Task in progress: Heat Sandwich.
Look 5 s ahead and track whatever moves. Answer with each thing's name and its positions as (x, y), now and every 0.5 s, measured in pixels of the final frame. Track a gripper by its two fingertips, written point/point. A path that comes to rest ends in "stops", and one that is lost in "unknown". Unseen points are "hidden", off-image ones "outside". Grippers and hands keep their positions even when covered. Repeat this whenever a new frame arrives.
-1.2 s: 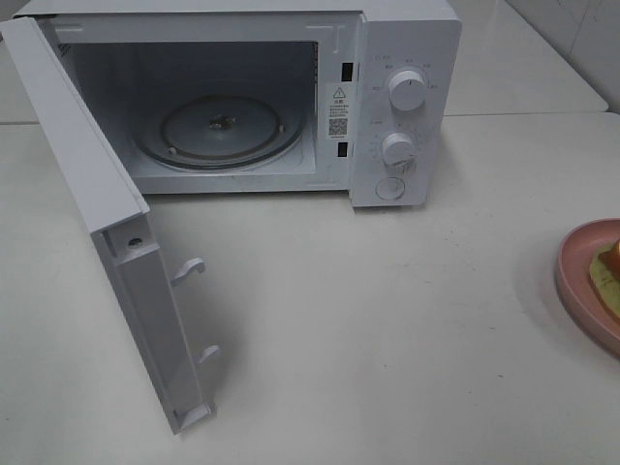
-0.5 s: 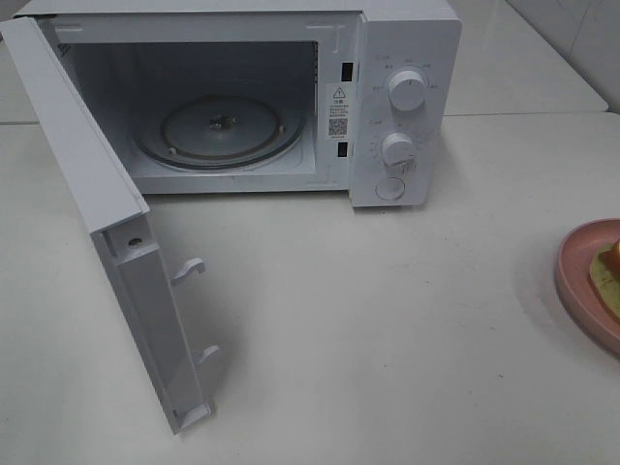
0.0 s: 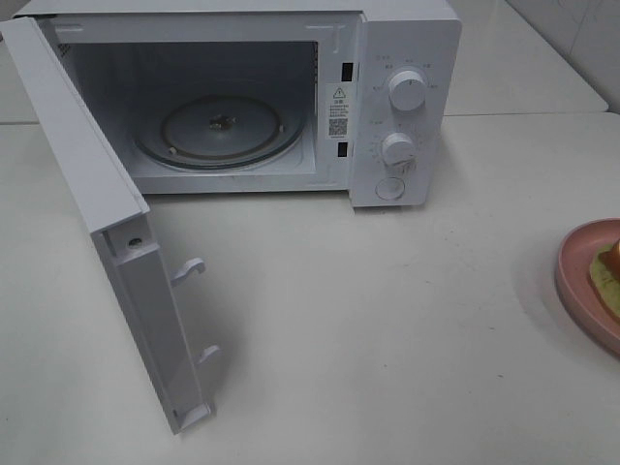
white microwave door: (102, 215) (102, 215) (102, 215) (102, 215) (102, 215) (102, 215) (126, 198) (156, 177) (188, 152) (197, 128) (198, 122)
black robot gripper: outside outside outside outside outside outside outside outside (149, 143)/(154, 202) (225, 108)/(249, 158) (289, 88)/(323, 130)

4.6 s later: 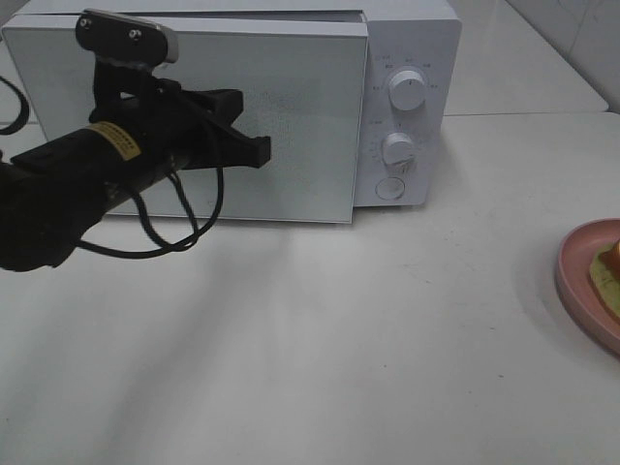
black robot gripper: (240, 101)/(268, 149) (301, 85)/(337, 125) (326, 88)/(363, 124) (309, 124)/(343, 159) (316, 179)/(334, 205) (230, 204)/(240, 260) (37, 145)/(58, 231) outside outside outside outside

